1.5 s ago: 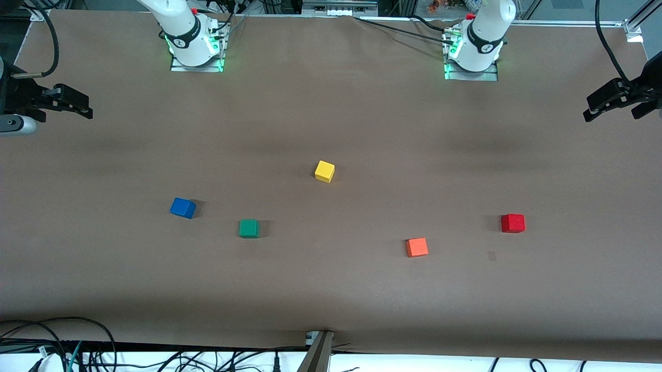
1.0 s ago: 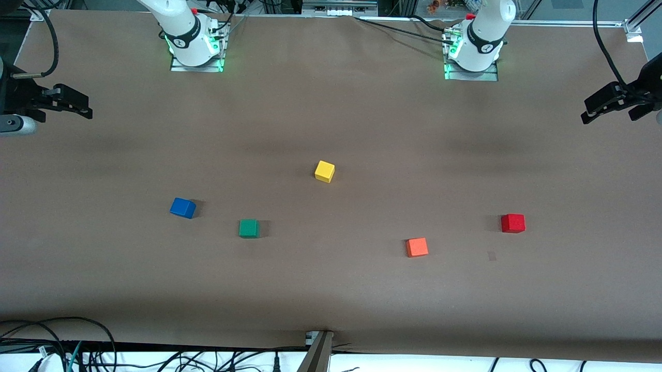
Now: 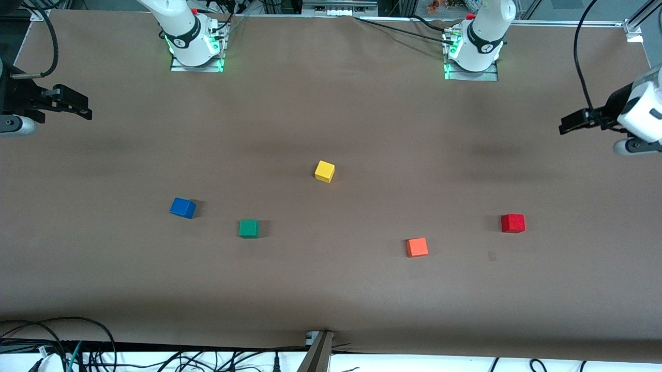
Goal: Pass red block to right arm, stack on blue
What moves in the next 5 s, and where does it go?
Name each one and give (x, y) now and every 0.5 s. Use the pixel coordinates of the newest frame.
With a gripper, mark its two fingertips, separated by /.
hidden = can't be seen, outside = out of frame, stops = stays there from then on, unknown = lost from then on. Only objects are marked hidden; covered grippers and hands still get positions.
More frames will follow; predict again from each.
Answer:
red block: (513, 223) (513, 223) (513, 223) (513, 223) (513, 223) (513, 223) (513, 224) (516, 228) (525, 237) (523, 243) (510, 239)
robot's left gripper: (561, 130)/(599, 126) (539, 166)/(570, 162) (521, 186)/(549, 182) (513, 197)/(541, 195) (508, 213)/(536, 211) (502, 225)/(529, 225) (504, 227)/(520, 227) (510, 229)/(526, 233) (518, 234)/(534, 243) (527, 243)/(540, 258) (508, 234)/(517, 251)
robot's right gripper: (46, 119)/(89, 116) (45, 119)/(89, 116) (45, 119)/(88, 116) (45, 119)/(88, 116) (45, 119)/(88, 116) (45, 119)/(88, 116) (45, 119)/(88, 116) (46, 120)/(89, 117) (56, 128)/(98, 124) (69, 137)/(108, 133) (103, 144)/(136, 139)

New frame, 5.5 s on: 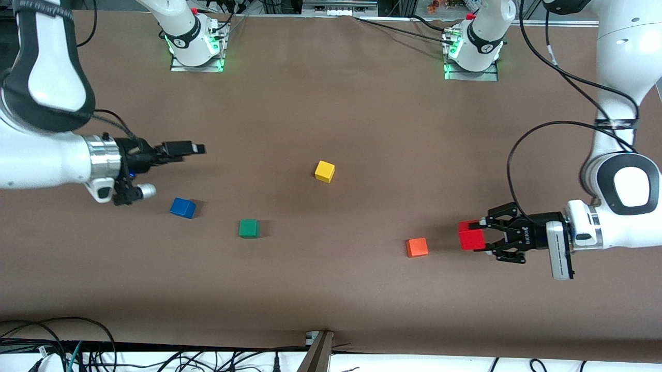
red block: (472, 236) (409, 228) (366, 214) (355, 215) (343, 215) (332, 216) (333, 218) (334, 219) stops
robot's left gripper: (469, 228)/(473, 247) (410, 219)/(408, 241) (367, 203)/(362, 226) (349, 198)/(344, 223) (347, 204)/(343, 228) (334, 206)/(331, 230) (335, 207)/(332, 231) stops
robot's right gripper: (182, 156)/(202, 149) (247, 173)/(252, 172) (293, 177)/(298, 181) (299, 171)/(302, 182) (311, 171)/(319, 183) (332, 177)/(343, 190) (324, 189)/(334, 203) (311, 207)/(321, 221) (309, 219)/(317, 235) (321, 222)/(331, 238) (340, 212)/(353, 224)

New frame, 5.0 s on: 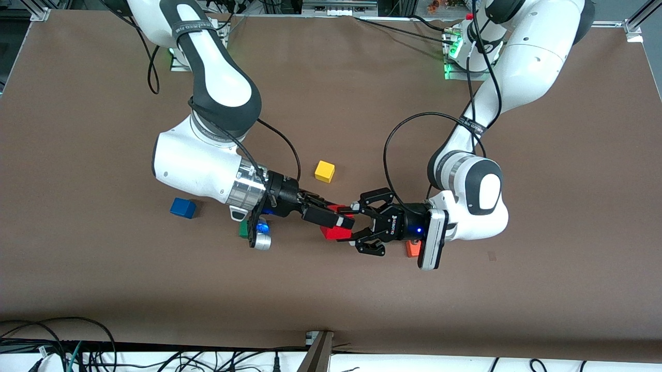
red block: (336, 223) (336, 224) (319, 233) (274, 235) (237, 221) (200, 205) (175, 194) (173, 194) (174, 198) stops
robot's left gripper: (338, 212)/(335, 235) (337, 212)/(335, 236) (367, 218)/(363, 258) (428, 246)/(431, 278) (485, 256)/(502, 280) (549, 254)/(584, 276) (574, 242)/(618, 263) (608, 202)/(656, 221) (594, 181)/(638, 197) (575, 159)/(619, 171) (562, 129)/(605, 136)
robot's right gripper: (339, 212)/(352, 225) (343, 216)/(352, 225) (326, 226)/(333, 236) (273, 230)/(287, 236) (220, 214)/(238, 217) (175, 202)/(193, 205) (168, 187)/(184, 191) (167, 192)/(183, 196) (168, 197)/(183, 201) (164, 198)/(186, 203) (150, 188)/(180, 192)

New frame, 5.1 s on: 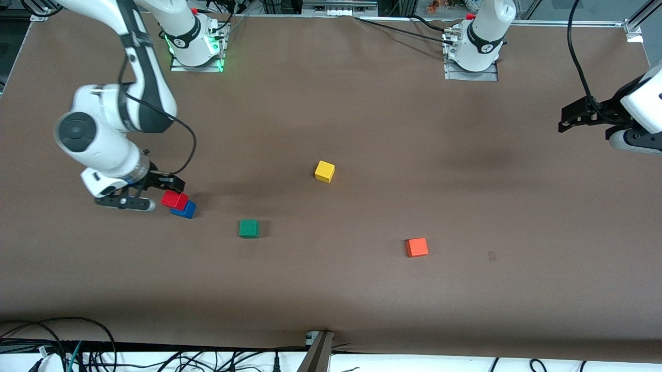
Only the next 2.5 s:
robot's left gripper: (560, 128)/(603, 134) (558, 128)/(602, 134) (556, 111)/(600, 118) (558, 111)/(602, 118) (557, 118)/(601, 125) unknown
robot's right gripper: (145, 187)/(176, 191) (108, 167)/(146, 170) (74, 153)/(115, 155) (48, 123)/(91, 123) (48, 106)/(91, 104) unknown

